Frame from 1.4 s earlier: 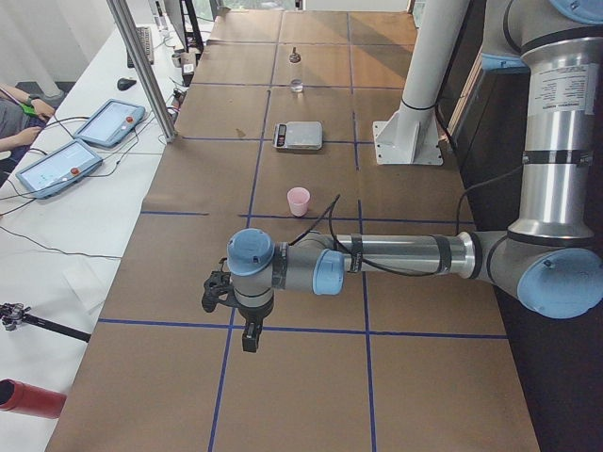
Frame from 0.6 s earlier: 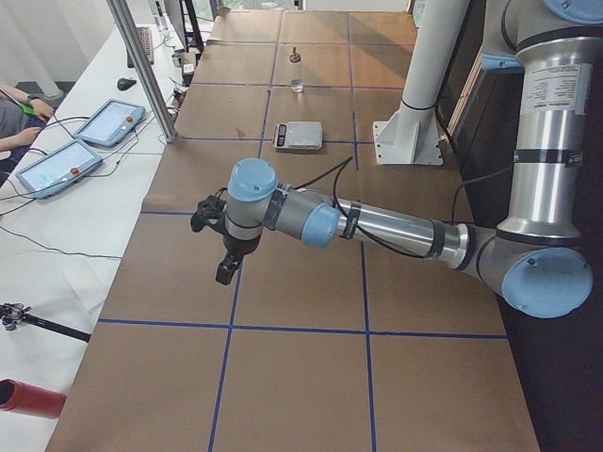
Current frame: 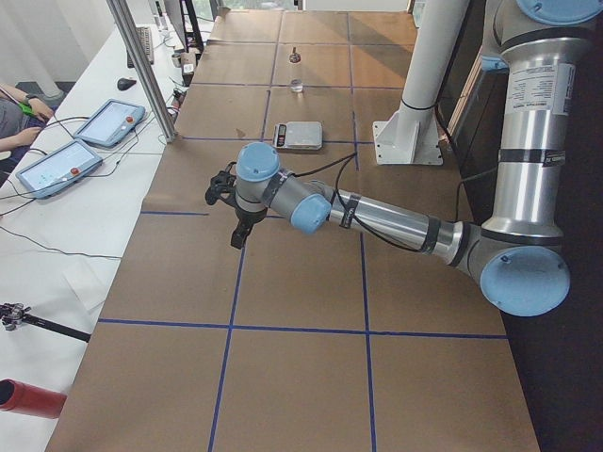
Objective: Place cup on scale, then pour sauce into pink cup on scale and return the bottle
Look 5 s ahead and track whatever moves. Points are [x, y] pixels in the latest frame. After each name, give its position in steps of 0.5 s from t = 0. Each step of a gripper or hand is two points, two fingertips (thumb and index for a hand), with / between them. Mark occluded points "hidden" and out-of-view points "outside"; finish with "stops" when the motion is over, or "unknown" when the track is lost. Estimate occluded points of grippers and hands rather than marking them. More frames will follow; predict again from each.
pink cup: hidden hidden [299, 201] [299, 201] [299, 201] [299, 200] [299, 200] [299, 200] [295, 186] [287, 163] [291, 141]
robot's left gripper: [238, 244]/[254, 218] [267, 228]/[274, 204] [285, 213]/[286, 191] [292, 207]/[291, 186] [293, 213]/[292, 193] [296, 214]/[296, 194] [297, 215]/[297, 197] [300, 211]/[300, 206] [301, 201]/[301, 201] [291, 168]/[291, 168] [289, 138]/[289, 137]

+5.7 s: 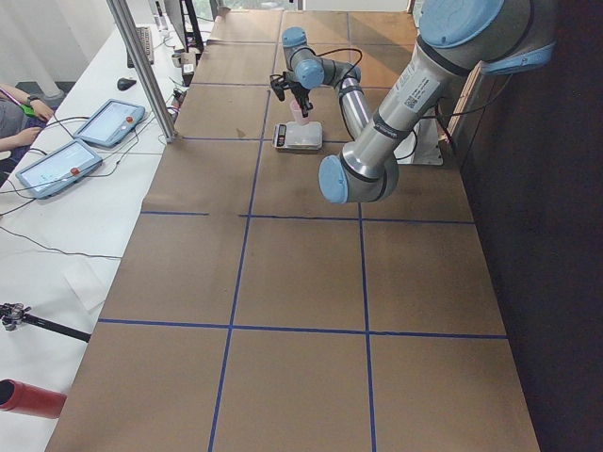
robot's left gripper: [306, 117]/[305, 116] [309, 122]/[309, 121] [313, 124]/[312, 124] [311, 125]/[310, 125] [308, 126]/[308, 125] [307, 127]/[306, 125] [307, 127]/[300, 113] [303, 120]/[296, 104] [283, 115]/[278, 96] [258, 129]/[260, 109] [237, 159]/[245, 140]
robot's right gripper: [291, 4]/outside [291, 4]/outside [291, 4]/outside [291, 4]/outside [291, 4]/outside [291, 4]/outside [291, 4]/outside [290, 0]/outside [300, 5]/outside [310, 24]/[312, 19] [313, 45]/[315, 38]

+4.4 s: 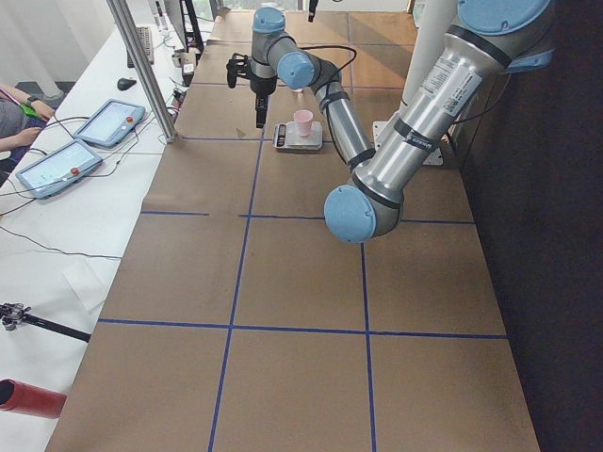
clear glass sauce bottle: [296, 73] [296, 73] [296, 73] [296, 73] [296, 73] [296, 73] [296, 73] [295, 71] [294, 69] [290, 65] [286, 60]
robot's left gripper: [262, 126]/[262, 106] [240, 154]/[246, 135] [232, 178]/[243, 159] [233, 183]/[244, 164] [234, 184]/[245, 164] [235, 183]/[245, 163] [234, 182]/[245, 162] [234, 182]/[245, 162] [234, 182]/[245, 162] [235, 185]/[246, 165] [235, 194]/[246, 174]
robot's right gripper: [309, 21]/[311, 16] [312, 43]/[314, 36] [316, 57]/[318, 48] [310, 70]/[312, 59] [301, 77]/[303, 66] [299, 81]/[300, 69] [297, 81]/[298, 68] [293, 79]/[295, 66] [285, 75]/[286, 65] [278, 70]/[277, 60] [275, 67]/[271, 54]

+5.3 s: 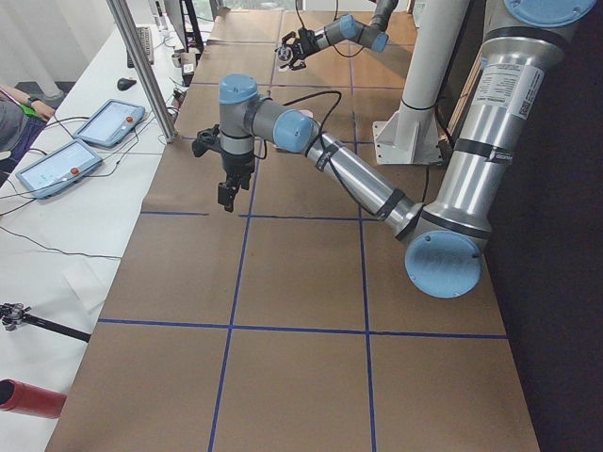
clear glass sauce bottle: [284, 57] [291, 66] [298, 74] [295, 70] [293, 65] [292, 64] [291, 63] [294, 72] [295, 80] stops
hand on the left: outside outside [37, 97]/[42, 100] [60, 83]/[66, 86] [84, 68]/[89, 72] [92, 66]/[98, 70] [93, 69]/[100, 73] stops
robot's left gripper: [229, 212]/[244, 192] [212, 275]/[236, 253] [208, 304]/[234, 280] [210, 310]/[235, 286] [209, 313]/[234, 288] [209, 312]/[234, 287] [208, 309]/[233, 285] [207, 306]/[232, 282] [206, 303]/[231, 280] stops
robot's right gripper: [280, 69]/[275, 54] [291, 78]/[286, 63] [293, 86]/[289, 72] [290, 82]/[287, 70] [288, 74]/[285, 66] [286, 70]/[283, 64] [286, 72]/[283, 65] [288, 80]/[284, 70] [289, 88]/[285, 75] [291, 95]/[286, 80] [287, 90]/[283, 75]

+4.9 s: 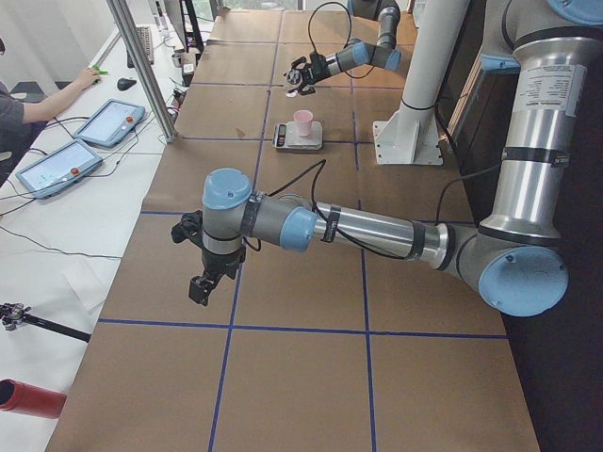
clear glass sauce bottle: [292, 82] [290, 70] [289, 61] [287, 60] [286, 64] [287, 67] [289, 68] stops
hand on the left: [94, 70]/[101, 75] [94, 70]/[101, 75] [86, 73]/[92, 78] [56, 82]/[63, 86] [30, 70]/[35, 70] [22, 67]/[27, 65] [37, 82]/[42, 82] [52, 98]/[58, 99] [50, 110]/[56, 109] outside outside
hand on the right: outside outside outside [43, 86]/[51, 86] [48, 89]/[56, 91] [52, 92]/[59, 96] [52, 95]/[60, 98] [52, 98]/[60, 100] [36, 79]/[33, 77] [30, 68]/[25, 64] [29, 62]/[28, 57]
robot's left gripper: [205, 302]/[230, 279] [203, 294]/[229, 271] [202, 290]/[229, 267] [201, 285]/[228, 263] stops
robot's right gripper: [289, 94]/[284, 79] [286, 76]/[283, 64] [282, 65]/[281, 55] [280, 63]/[281, 54] [280, 70]/[281, 64] [280, 68]/[281, 61] [282, 68]/[283, 60] [284, 73]/[286, 65] stops

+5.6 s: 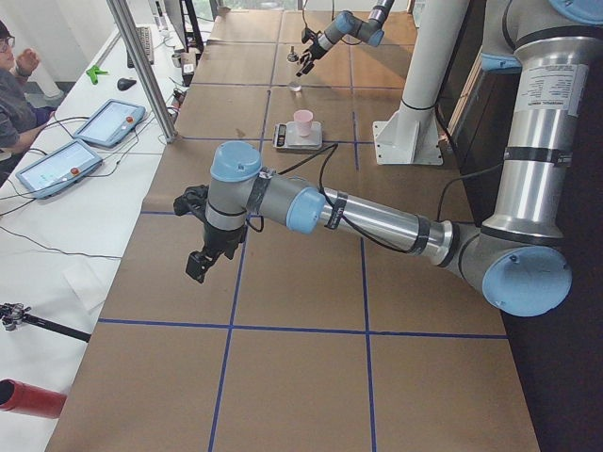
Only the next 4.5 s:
hand on the left: outside outside outside outside outside outside outside outside [37, 126]/[43, 129] [53, 96]/[60, 101]
hand on the right: [28, 55]/[30, 49] outside outside outside outside outside outside outside [29, 44]/[25, 37] [27, 32]/[22, 24]
robot's left gripper: [200, 280]/[228, 258] [201, 281]/[228, 260] [201, 281]/[229, 260] [202, 284]/[230, 262] [208, 293]/[234, 270] [226, 325]/[248, 298] [248, 348]/[265, 316] [257, 350]/[271, 317] [257, 350]/[270, 317] [256, 345]/[263, 311]
robot's right gripper: [297, 77]/[298, 65] [315, 72]/[315, 61] [327, 58]/[327, 47] [318, 34]/[315, 25] [307, 14]/[302, 7] [307, 15]/[304, 6] [306, 16]/[304, 8] [304, 11]/[303, 5] [302, 9]/[302, 2] [300, 8]/[302, 1]

